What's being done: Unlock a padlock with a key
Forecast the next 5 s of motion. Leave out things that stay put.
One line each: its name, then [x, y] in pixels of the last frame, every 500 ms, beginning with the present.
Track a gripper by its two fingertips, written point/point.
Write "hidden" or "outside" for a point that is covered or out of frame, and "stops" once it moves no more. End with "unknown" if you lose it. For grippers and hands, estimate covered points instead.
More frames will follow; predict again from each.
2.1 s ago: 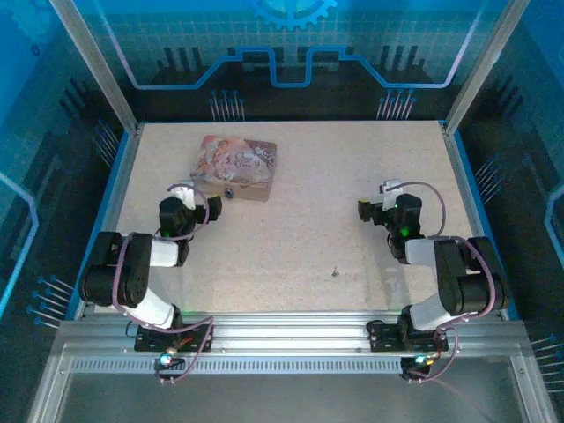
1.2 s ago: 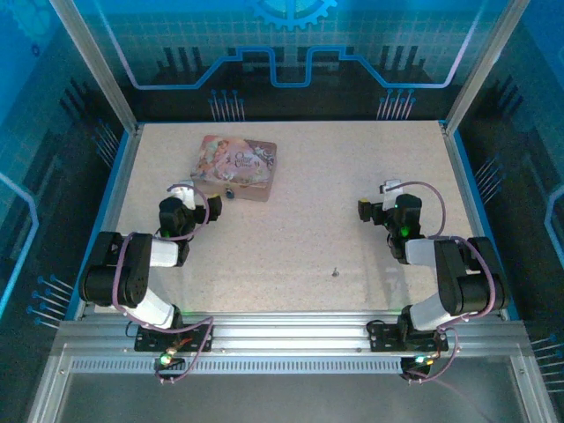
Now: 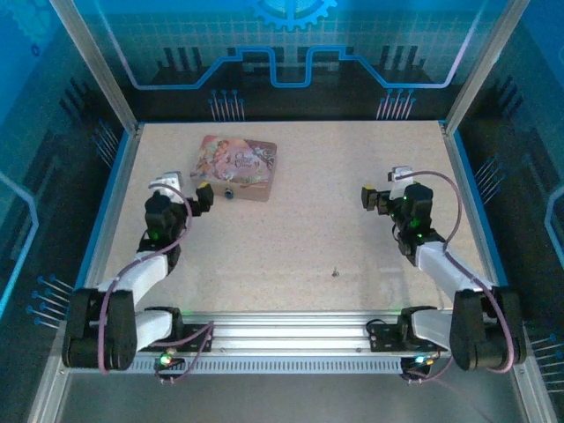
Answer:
robot's left gripper: [169, 186]/[200, 181] [200, 192]/[227, 186] [246, 222]/[269, 219] [266, 234]/[289, 230] [266, 234]/[289, 230] [266, 234]/[289, 230] [266, 234]/[289, 230] [266, 233]/[289, 230] [264, 231]/[287, 227] [259, 230]/[278, 218] [271, 225]/[278, 206]
robot's right gripper: [370, 187]/[402, 185] [346, 214]/[375, 216] [338, 258]/[361, 257] [333, 272]/[351, 267] [333, 275]/[346, 270] [333, 275]/[344, 271] [336, 274]/[343, 271] [338, 275]/[342, 274] [340, 272]/[342, 272] [333, 259]/[334, 259] [310, 233]/[311, 233]

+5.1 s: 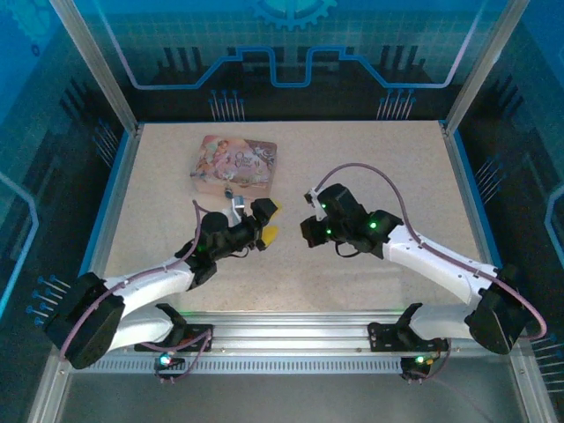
small silver key: hidden [290, 217] [286, 214] [287, 216] [288, 218] [289, 217] [289, 217] [286, 217] [280, 217] [279, 223] [280, 224]
robot's left gripper: [274, 222]/[278, 201] [288, 216]/[285, 195] [288, 212]/[284, 193] [285, 209]/[282, 192] [282, 209]/[284, 195] [283, 209]/[284, 204] [283, 207]/[283, 206] [281, 209]/[281, 209] [275, 206]/[275, 206] [276, 211]/[276, 211] [276, 213]/[277, 212]
robot's right gripper: [306, 228]/[307, 228] [291, 214]/[292, 214] [286, 211]/[286, 211] [290, 216]/[290, 216] [293, 217]/[293, 217] [293, 216]/[294, 216] [295, 215]/[295, 215] [295, 215]/[300, 217] [305, 222]/[315, 216] [295, 244]/[300, 225] [284, 243]/[288, 225]

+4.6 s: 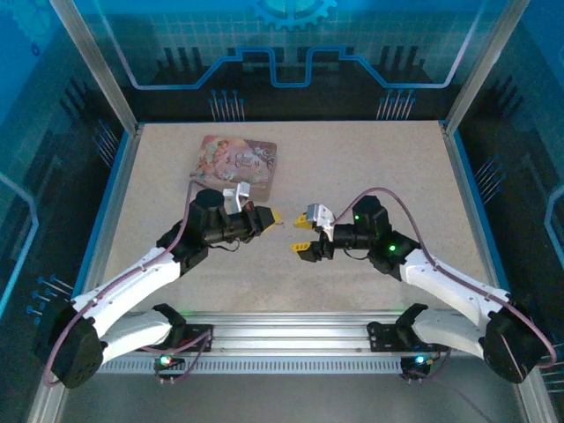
small silver key: [279, 224] [280, 224] [280, 225] [280, 225] [279, 226] [285, 226] [298, 228] [310, 230] [321, 233] [329, 235] [341, 230]
pink illustrated tin box: [234, 167] [234, 167] [234, 167] [234, 167] [234, 167] [234, 167] [234, 167] [234, 167] [234, 167] [238, 169] [258, 179]
robot's left gripper: [276, 211]/[276, 211] [276, 213]/[277, 212] [277, 212]/[277, 212] [277, 212]/[277, 212] [277, 212]/[277, 212] [271, 214]/[277, 209] [239, 195]/[268, 190] [253, 166]/[283, 169] [260, 170]/[286, 174] [262, 173]/[286, 178] [284, 189]/[308, 197]
robot's right gripper: [291, 245]/[296, 226] [284, 242]/[287, 226] [281, 239]/[285, 224] [280, 233]/[282, 224] [282, 228]/[282, 228] [285, 227]/[286, 226] [302, 229]/[302, 229] [315, 234]/[315, 234] [324, 238]/[324, 238] [332, 240]/[333, 240] [346, 234]/[347, 234]

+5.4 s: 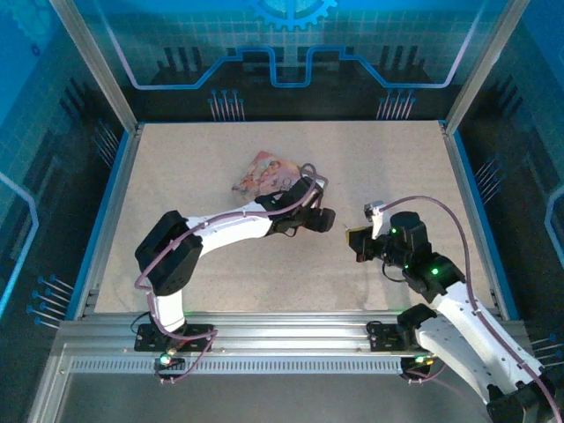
small silver key: [346, 228] [347, 230] [329, 219] [309, 207] [303, 205] stops
robot's left gripper: [302, 206]/[326, 214] [306, 211]/[332, 219] [258, 206]/[287, 211] [245, 216]/[268, 219] [256, 217]/[275, 221] [259, 219]/[277, 223] [263, 217]/[278, 222] [269, 221]/[280, 224] stops
robot's right gripper: [349, 233]/[350, 233] [350, 234]/[350, 234] [332, 233]/[332, 233] [308, 214]/[308, 214] [300, 205]/[300, 205] [300, 211]/[301, 211] stops

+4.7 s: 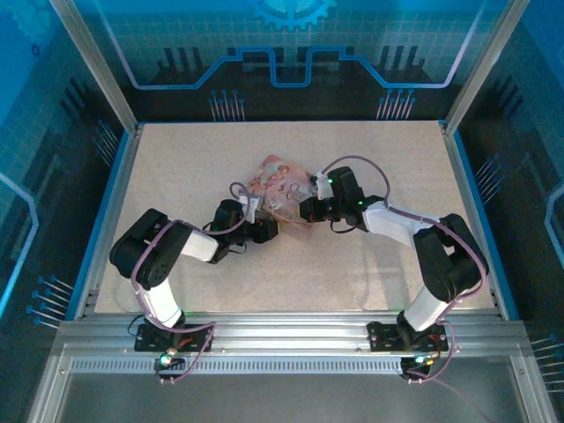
small silver key: [300, 204] [299, 204] [298, 204] [297, 204] [300, 200] [303, 234] [303, 235] [304, 233] [303, 232] stops
small dark padlock: [272, 220] [274, 219] [276, 218] [275, 217] [279, 215] [288, 217] stops
pink illustrated tin box: [287, 197] [287, 197] [288, 197] [291, 196] [292, 196] [299, 196] stops
robot's left gripper: [272, 221]/[278, 222] [273, 222]/[280, 223] [274, 220]/[282, 220] [275, 218]/[280, 217] [280, 216]/[284, 215] [289, 220]/[293, 218] [293, 222]/[297, 220] stops
robot's right gripper: [300, 211]/[301, 211] [300, 211]/[300, 211] [300, 211]/[300, 211] [299, 211]/[299, 211] [302, 203]/[302, 203] [305, 239]/[305, 238] [306, 240]/[307, 240] [309, 237]/[309, 237] [308, 238]/[309, 237] [308, 234]/[308, 234] [307, 232]/[307, 232]

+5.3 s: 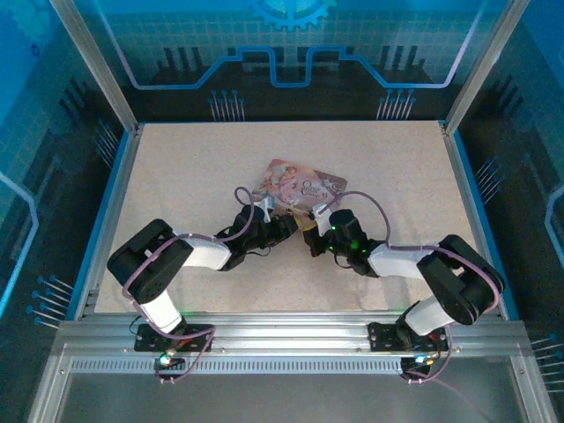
small silver key: [301, 226] [300, 223] [299, 220] [296, 216] [297, 219] [300, 224] [303, 228] [305, 230] [304, 228] [304, 226] [301, 223]
pink illustrated tin box: [299, 194] [297, 192] [295, 189] [291, 186] [294, 189] [297, 191] [299, 192] [301, 193] [301, 193] [300, 192] [296, 189]
robot's left gripper: [294, 221]/[297, 219] [294, 219]/[297, 217] [293, 216]/[296, 213] [289, 211]/[293, 209] [293, 214]/[296, 212] [297, 220]/[300, 217] [298, 221]/[301, 218] [297, 221]/[301, 218] [297, 221]/[301, 219] [297, 221]/[300, 218] [294, 218]/[298, 215]
robot's right gripper: [306, 231]/[306, 231] [305, 228]/[305, 228] [302, 223]/[303, 223] [298, 218]/[298, 218] [299, 222]/[302, 220] [302, 232]/[310, 225] [311, 237]/[318, 232] [306, 235]/[312, 231] [308, 231]/[309, 231] [306, 229]/[307, 229] [303, 226]/[304, 226]

